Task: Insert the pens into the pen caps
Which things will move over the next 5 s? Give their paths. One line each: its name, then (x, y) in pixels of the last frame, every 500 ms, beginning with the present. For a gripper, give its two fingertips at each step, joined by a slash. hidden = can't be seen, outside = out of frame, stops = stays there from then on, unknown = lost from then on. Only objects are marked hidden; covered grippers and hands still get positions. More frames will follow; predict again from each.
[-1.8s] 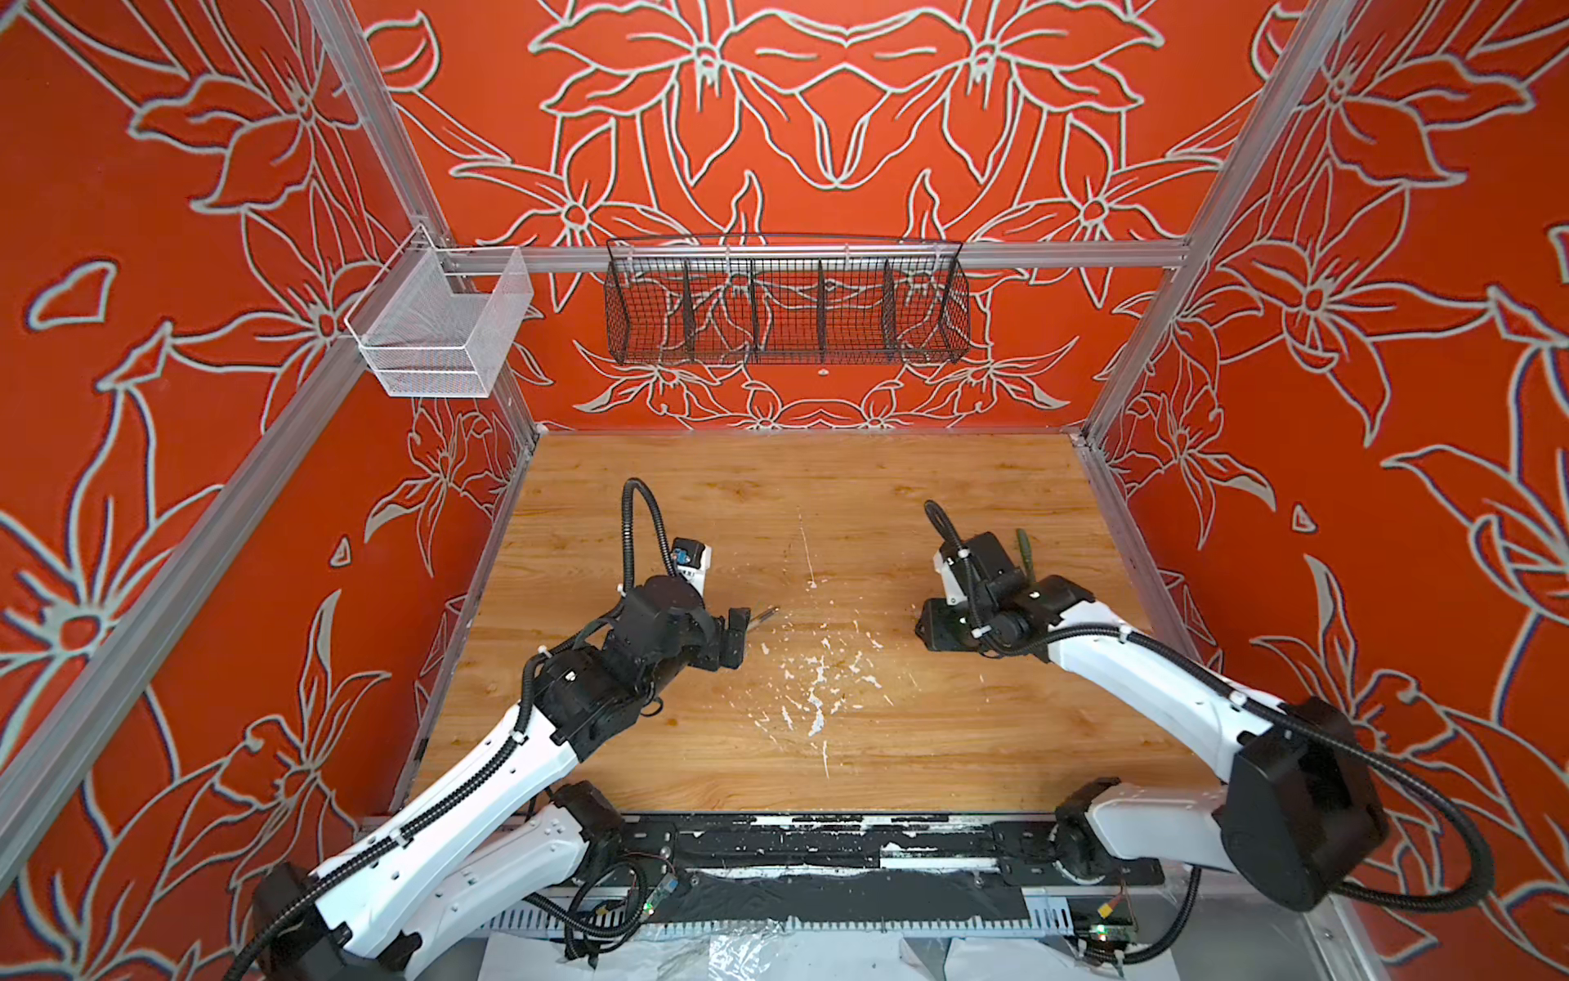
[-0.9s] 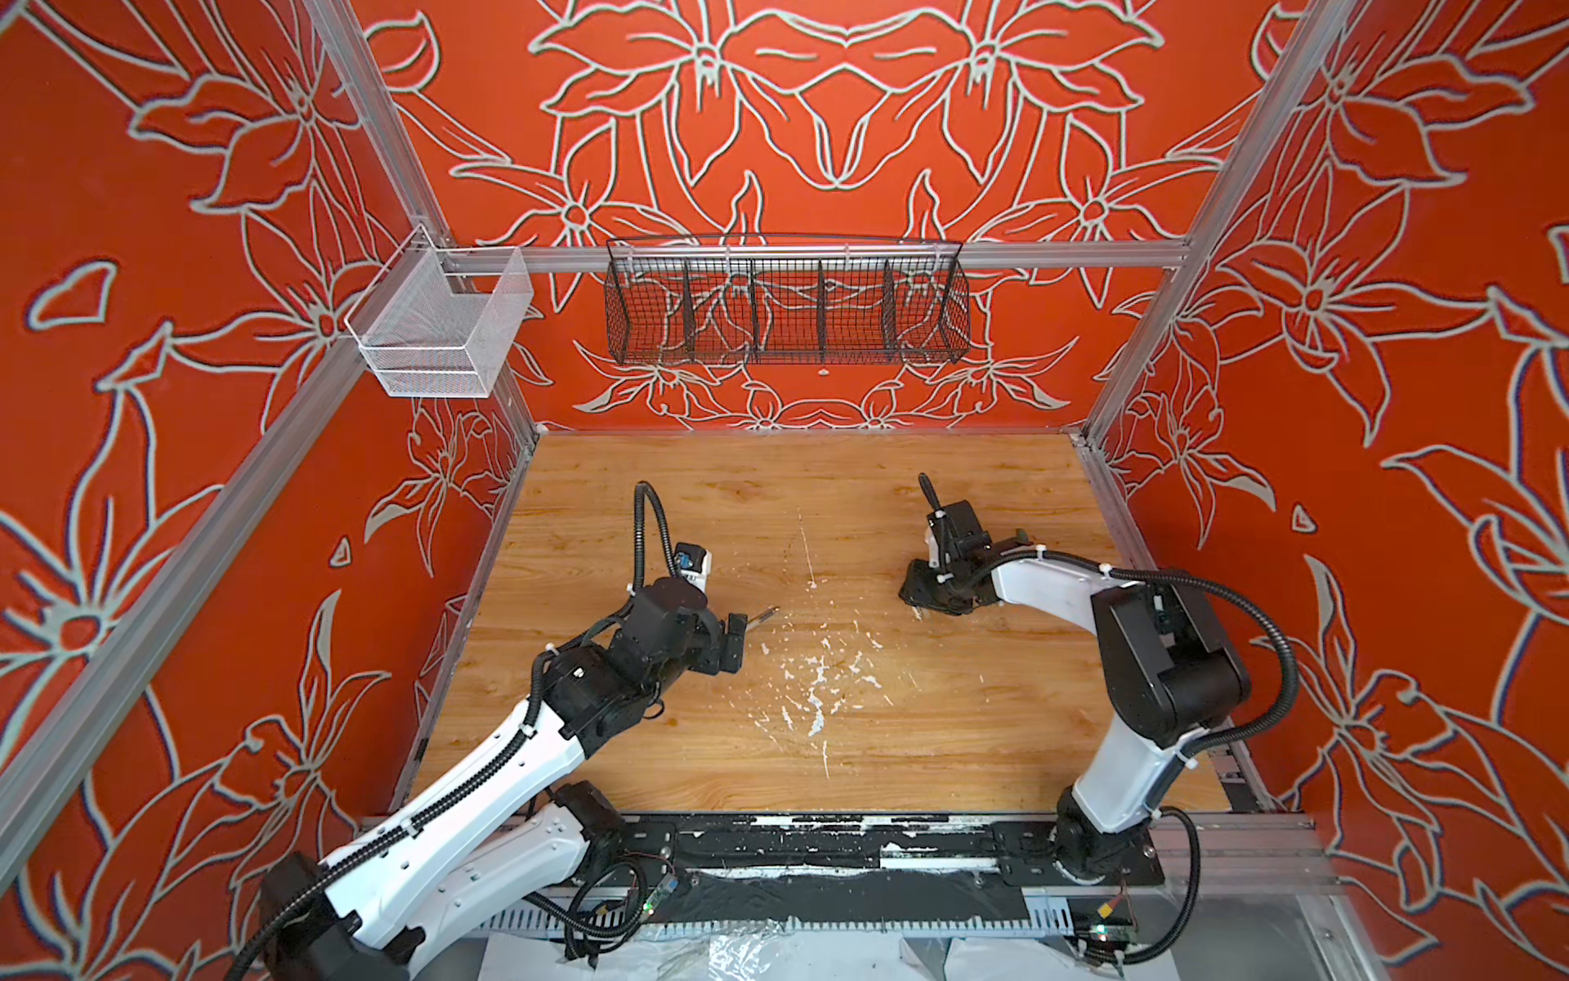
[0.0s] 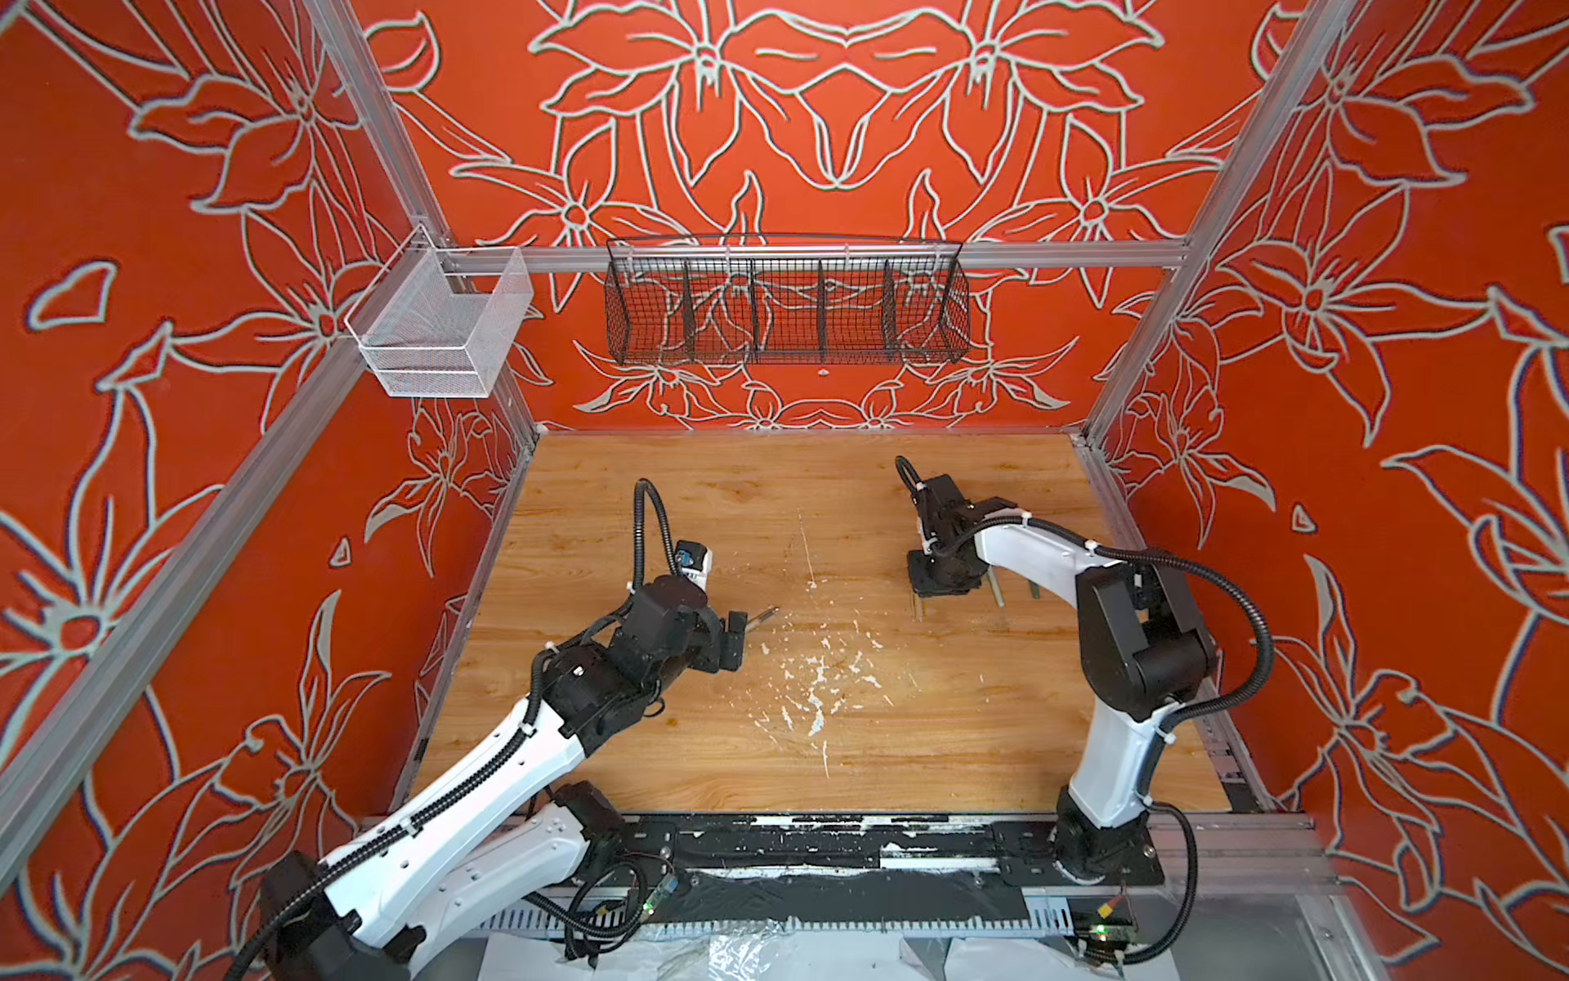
robot's left gripper: (679, 603)/(743, 617) (681, 604)/(744, 618) (682, 605)/(744, 618) (686, 609)/(748, 622) (720, 621)/(775, 642) (718, 628)/(766, 651) (729, 642)/(769, 659) (738, 648)/(768, 660) stops

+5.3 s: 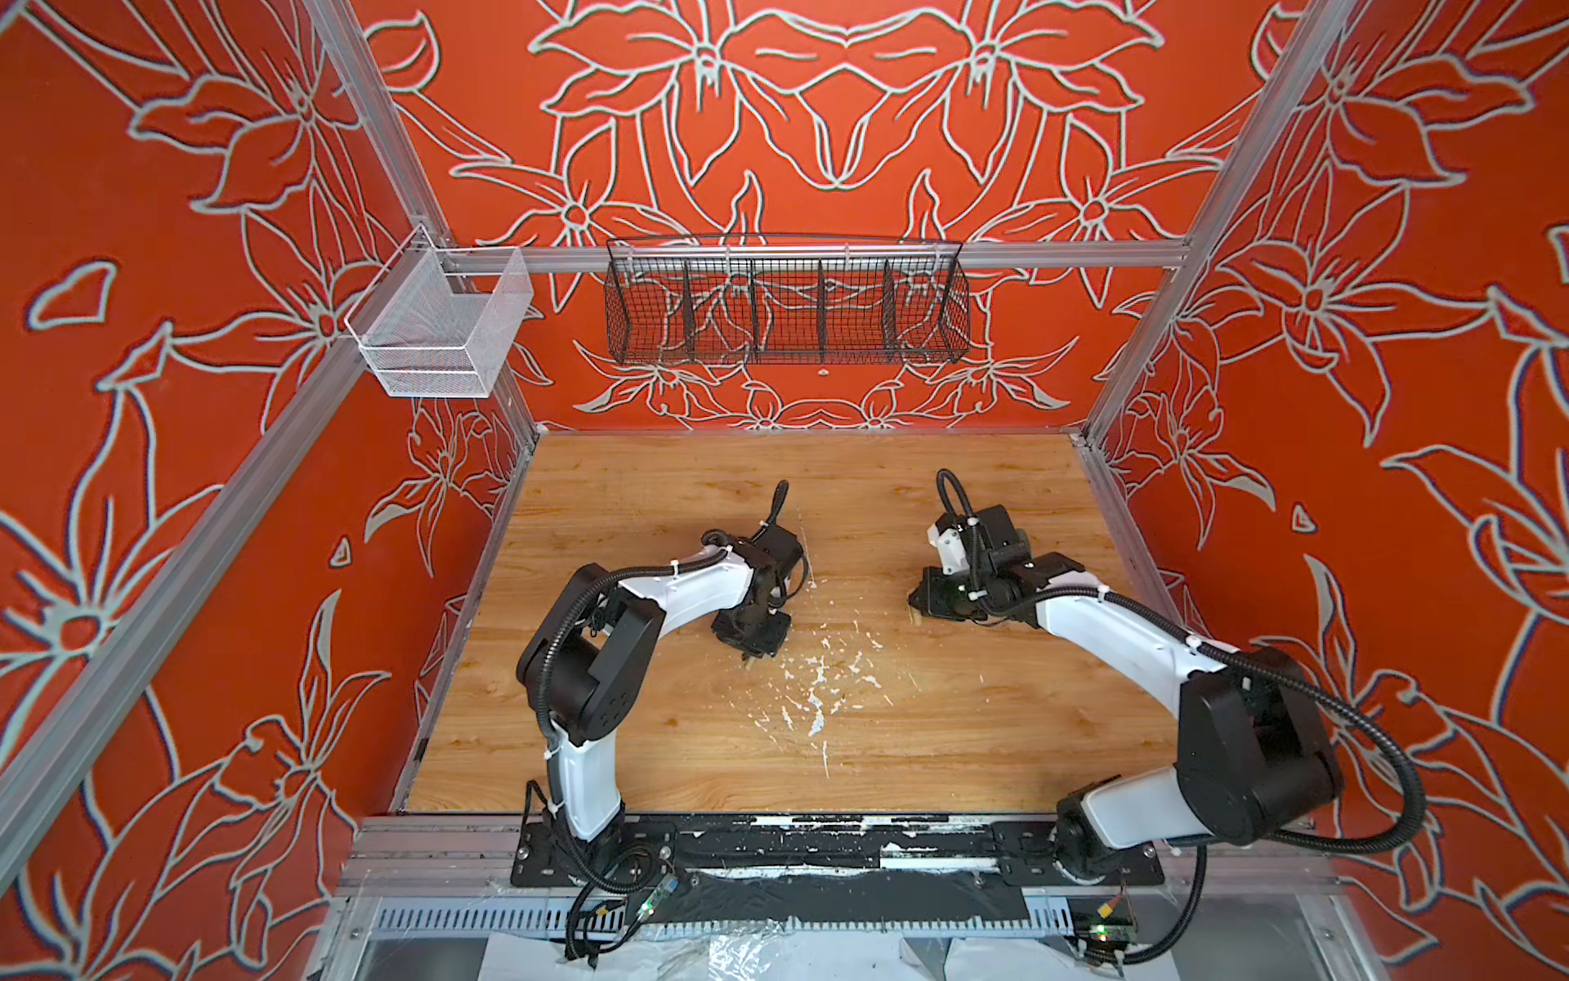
tan pen cap: (917, 608) (916, 602) (919, 569) (938, 527) stops
robot's left gripper: (753, 649)/(761, 652) (755, 650)/(759, 651) (809, 626)/(812, 627) (862, 612)/(865, 614) (878, 612)/(881, 615) (881, 609)/(883, 611) (881, 608)/(883, 610) (882, 605)/(884, 608) stops
robot's right gripper: (911, 600)/(917, 601) (912, 597)/(917, 598) (915, 561)/(920, 562) (943, 518)/(947, 518) (939, 505)/(942, 505) (933, 516)/(936, 516) stops

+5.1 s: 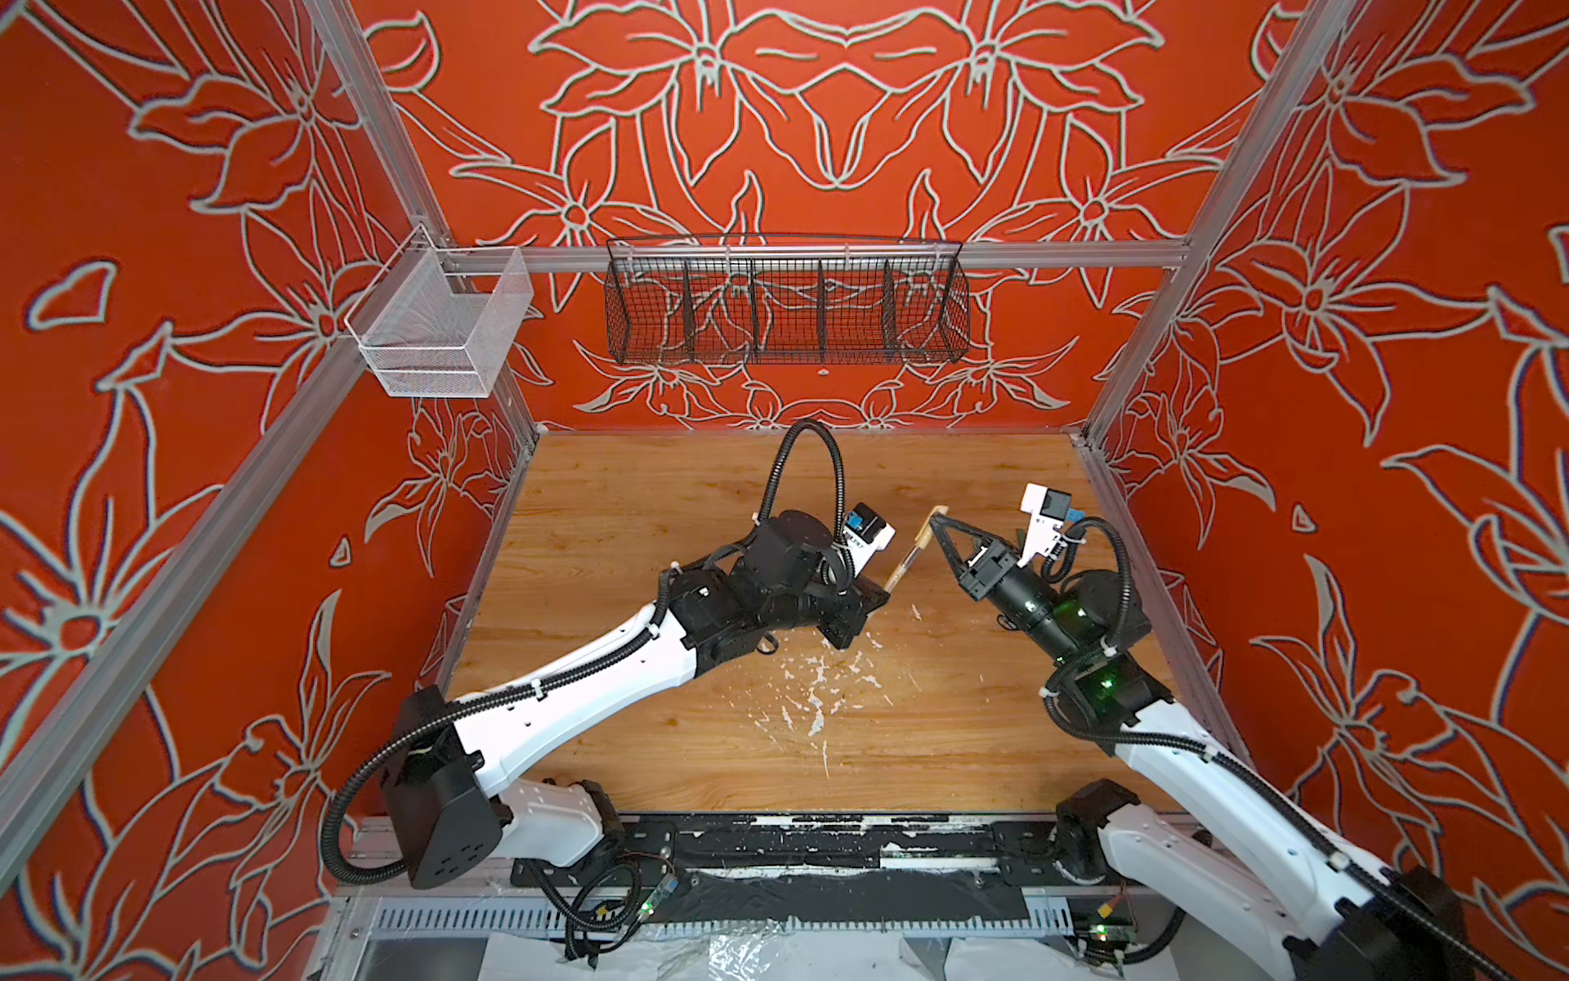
robot's right gripper: (932, 520)/(934, 521) (935, 517)/(937, 517) (931, 525)/(933, 525) (920, 526)/(923, 526) (918, 525)/(930, 521) (895, 533)/(906, 531) (895, 530)/(902, 529) (898, 527)/(901, 527) (884, 530)/(887, 529) stops

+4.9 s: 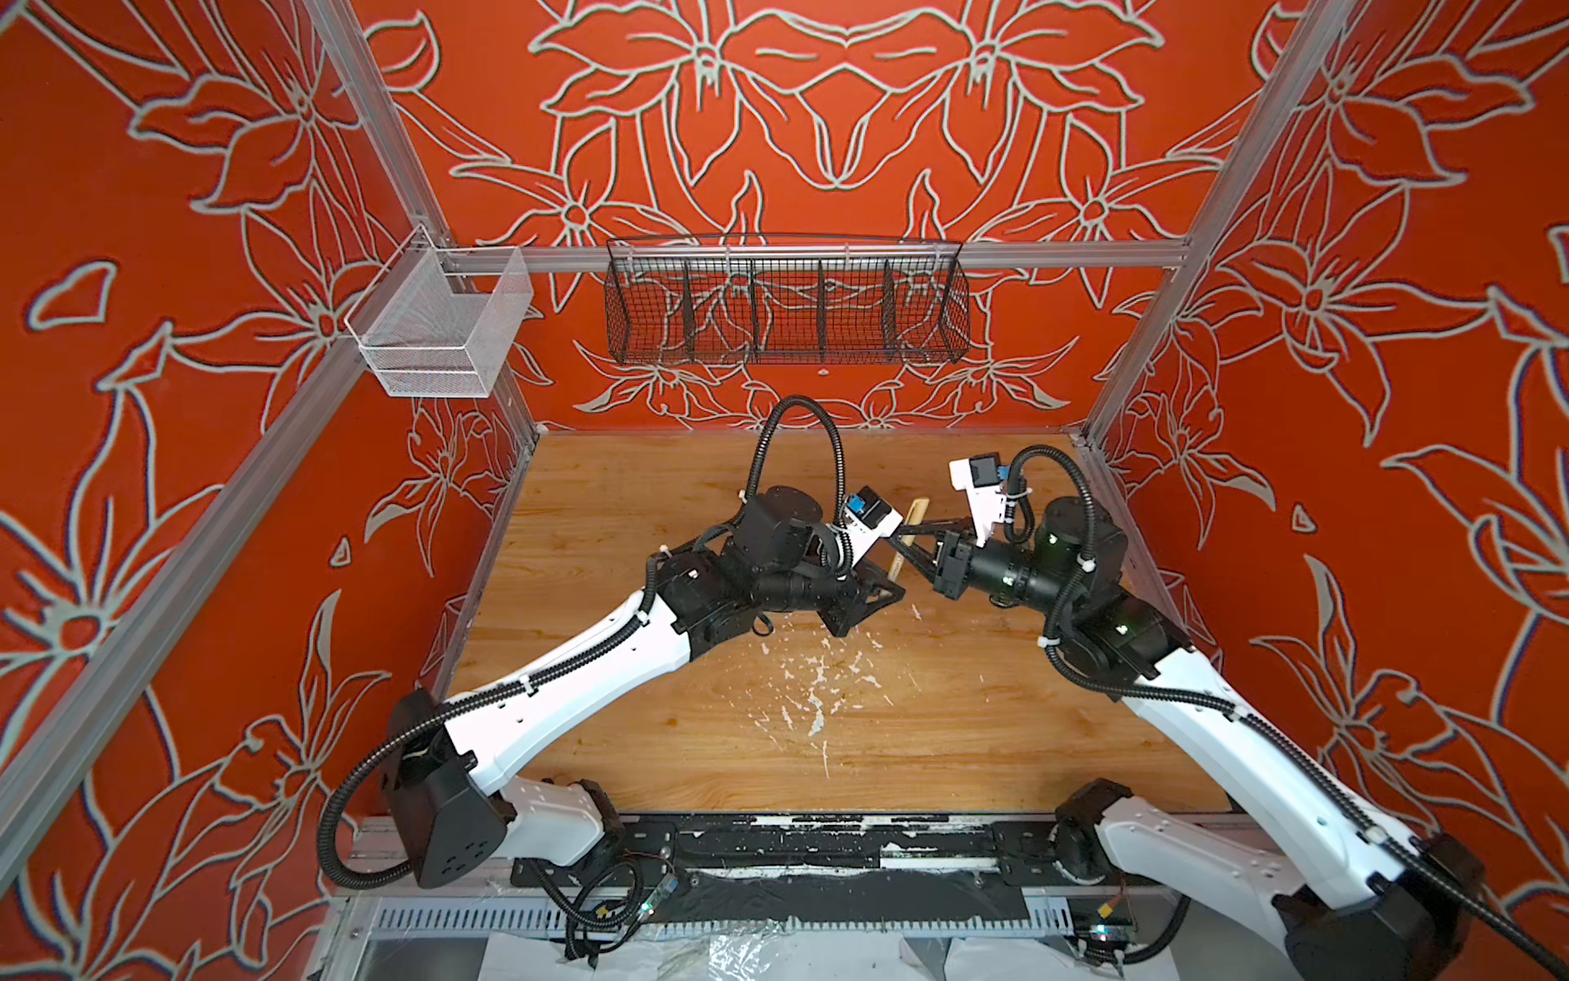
tan pen: (897, 562) (897, 562) (901, 563) (906, 566) (871, 567) (816, 567) (763, 574) stops
tan pen cap: (914, 517) (914, 520) (920, 522) hidden hidden (821, 554) stops
robot's left gripper: (892, 583)/(902, 595) (894, 585)/(896, 588) (895, 585)/(898, 587) (897, 593)/(900, 595) (891, 591)/(893, 593) (791, 587)/(794, 589) (752, 610)/(755, 611) stops
robot's right gripper: (886, 532)/(890, 530) (886, 534)/(889, 532) (893, 539)/(900, 534) (921, 520)/(940, 512) (944, 519)/(965, 516) (888, 541)/(913, 539) (801, 518)/(823, 512) (795, 541)/(815, 537) (792, 571)/(811, 566) (805, 544)/(828, 538) (817, 547)/(837, 543)

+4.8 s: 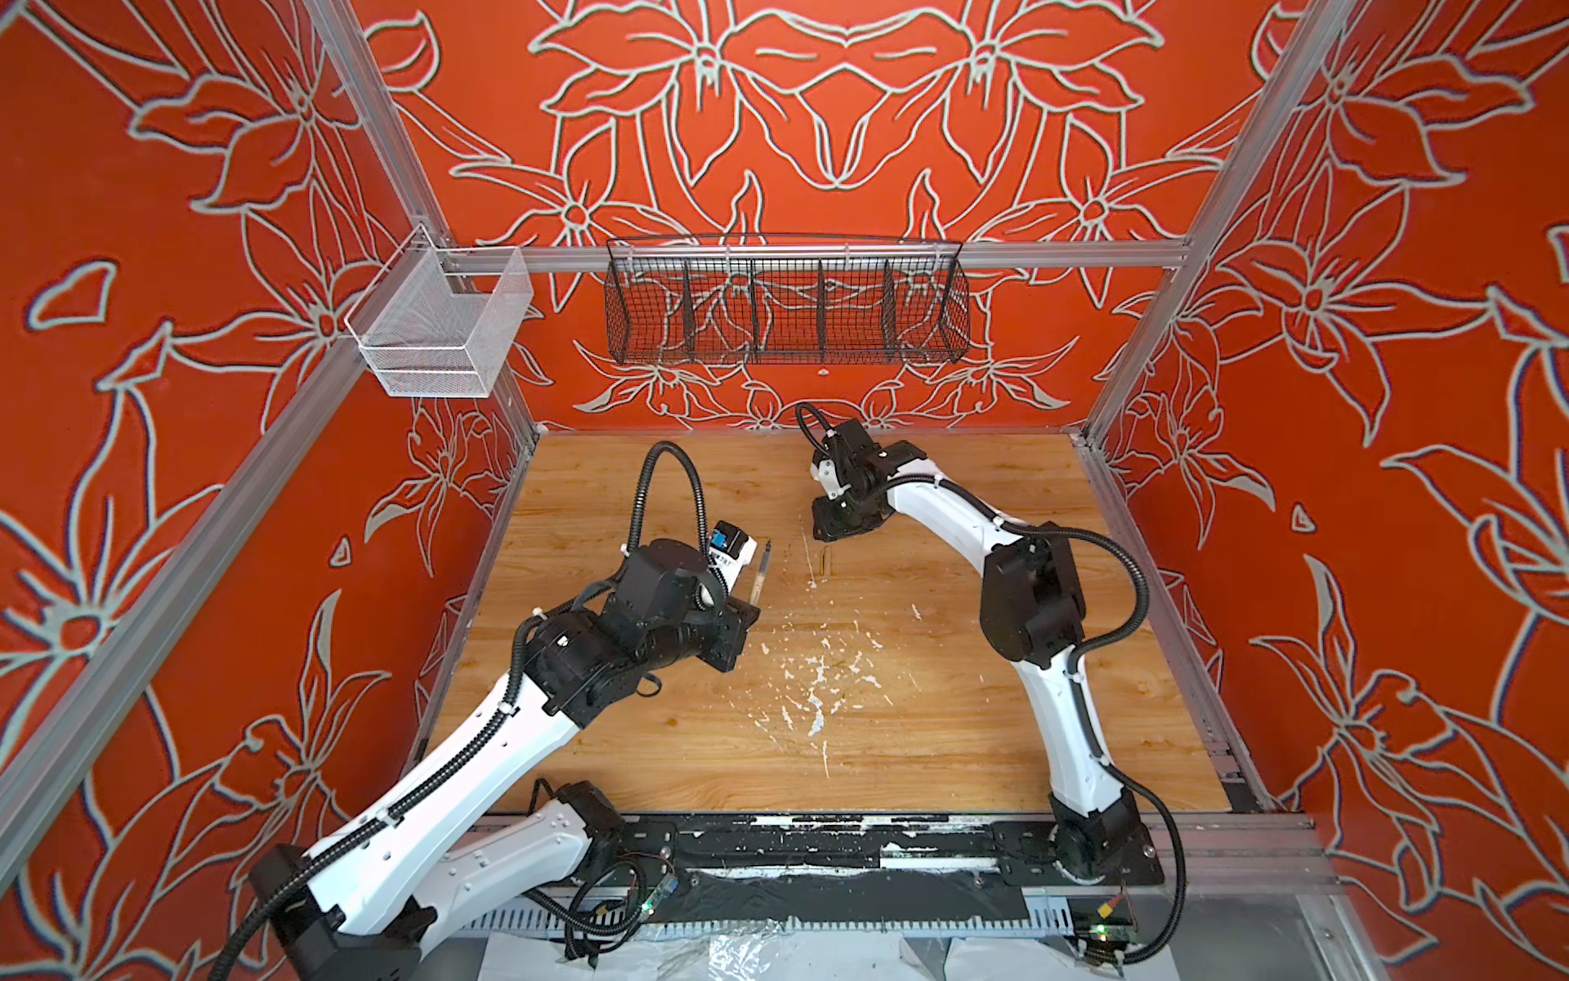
tan pen: (758, 579) (762, 581) (762, 581) (762, 583) (769, 591) (785, 603) (815, 601) (844, 599) (859, 598) stops
tan pen cap: (824, 559) (824, 562) (824, 564) (824, 564) (827, 564) (836, 561) (848, 547) (861, 533) (868, 533) stops
robot's left gripper: (752, 612)/(755, 613) (755, 613)/(758, 614) (755, 614)/(758, 615) (755, 614)/(758, 615) (760, 613)/(763, 615) (777, 633)/(779, 635) (809, 646)/(812, 647) (844, 638)/(846, 639) (855, 626)/(857, 628) stops
robot's right gripper: (815, 535)/(836, 530) (818, 549)/(835, 546) (820, 554)/(834, 552) (821, 555)/(832, 554) (822, 554)/(828, 553) (830, 543)/(835, 543) (854, 503)/(859, 505) (865, 503)/(869, 504) (872, 516)/(876, 517) stops

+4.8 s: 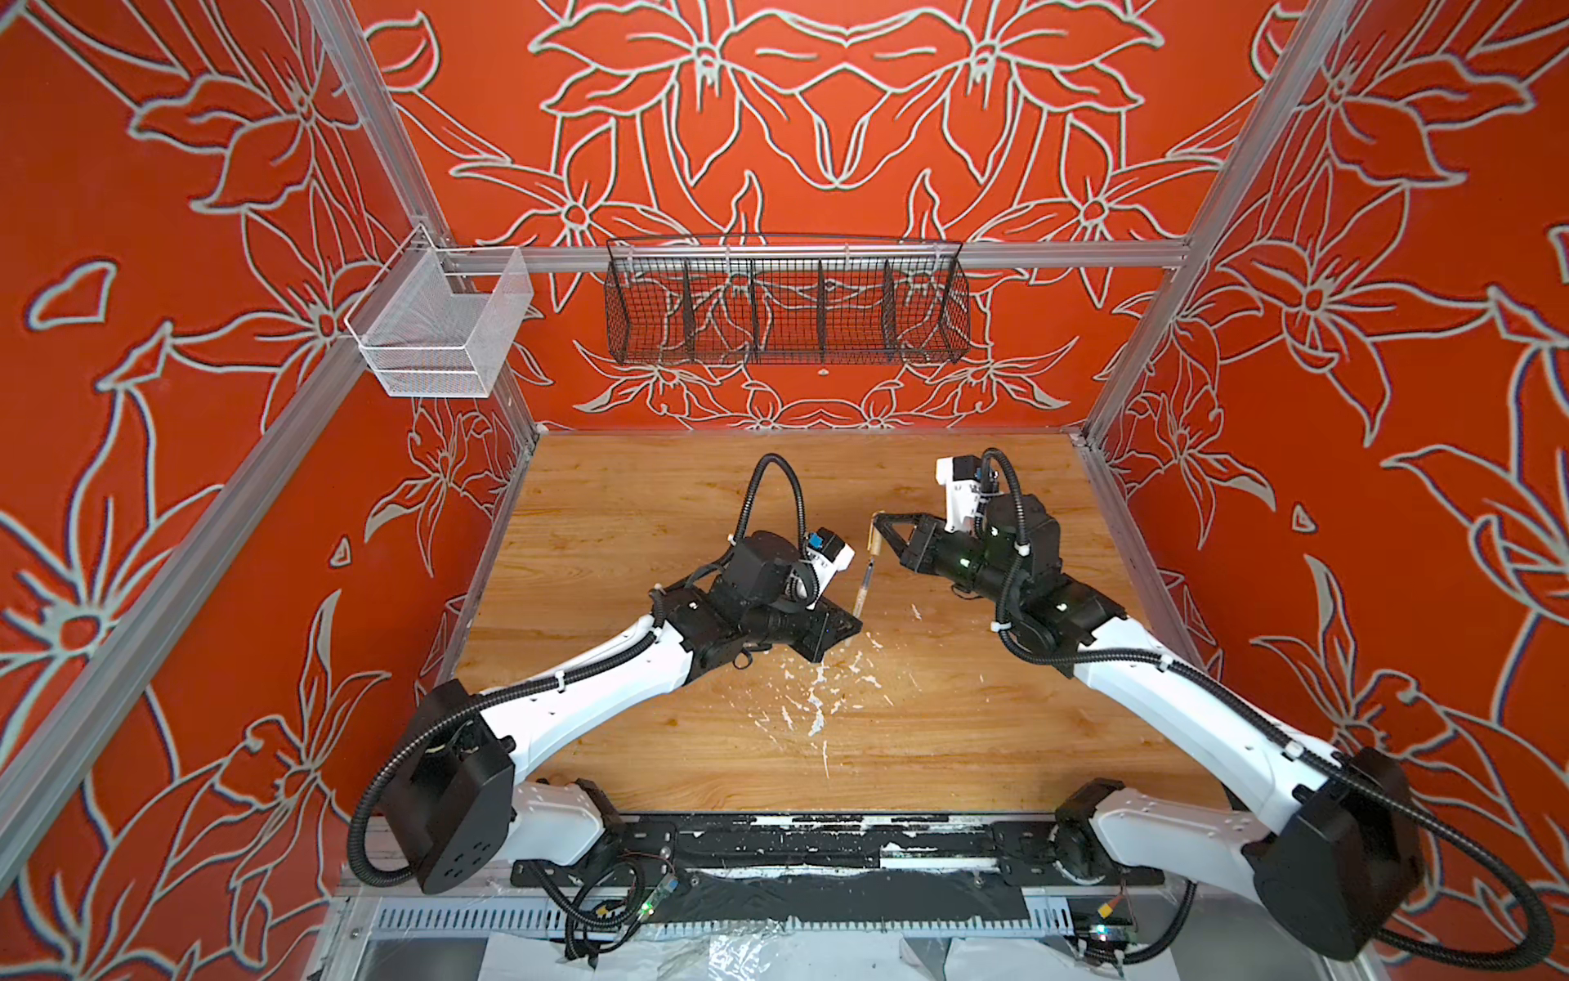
tan pen: (860, 596) (860, 595) (860, 594) (860, 591) (860, 587) (858, 581) (863, 574) (866, 569) (868, 569) (869, 568) (875, 558)
robot's left gripper: (855, 626)/(858, 627) (855, 626)/(857, 627) (854, 619)/(857, 621) (854, 617)/(856, 619) (853, 610)/(855, 612) (851, 602)/(854, 604) (858, 589)/(861, 591) (861, 589)/(863, 591) (863, 592)/(865, 594) (863, 592)/(865, 594) (869, 577)/(871, 579)

